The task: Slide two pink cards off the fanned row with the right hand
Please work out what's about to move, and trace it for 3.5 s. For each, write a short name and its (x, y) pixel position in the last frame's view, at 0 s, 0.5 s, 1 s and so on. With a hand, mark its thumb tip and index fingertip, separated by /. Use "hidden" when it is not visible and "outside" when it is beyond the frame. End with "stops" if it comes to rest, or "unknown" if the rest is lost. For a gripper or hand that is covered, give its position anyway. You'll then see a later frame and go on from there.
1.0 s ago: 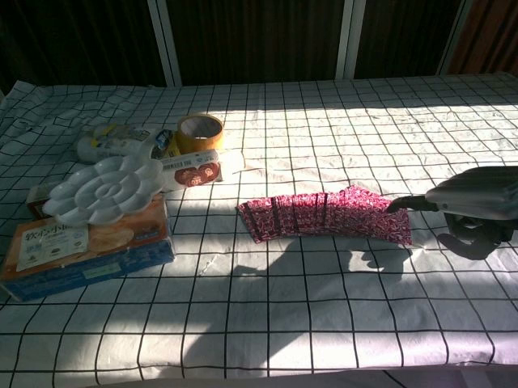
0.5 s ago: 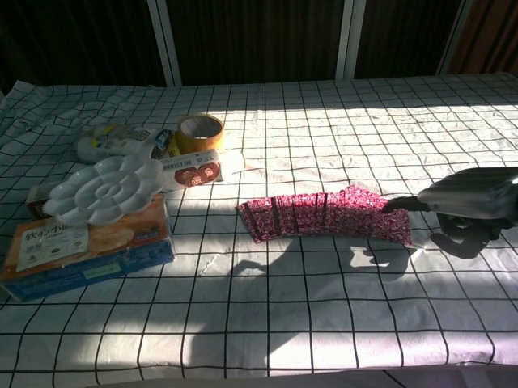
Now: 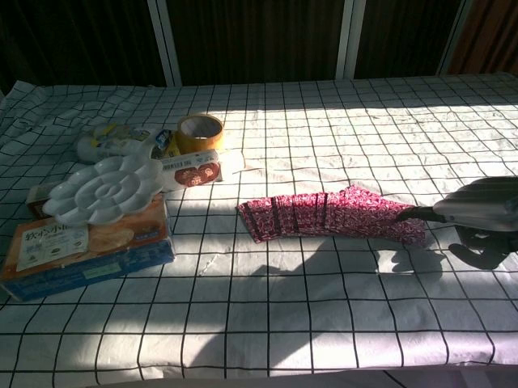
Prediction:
pink patterned playing card: (404, 225) (463, 237) (465, 247) stops
pink patterned playing card: (378, 218) (378, 218) (378, 218) (378, 218) (389, 210) (424, 195) (448, 191) (448, 191)
right robot hand: (450, 247)/(397, 218) (516, 263)/(446, 239) (472, 229)/(418, 202) (430, 233)/(384, 208) (425, 228)/(383, 204) (458, 212)/(417, 187) (478, 194)/(437, 169) outside

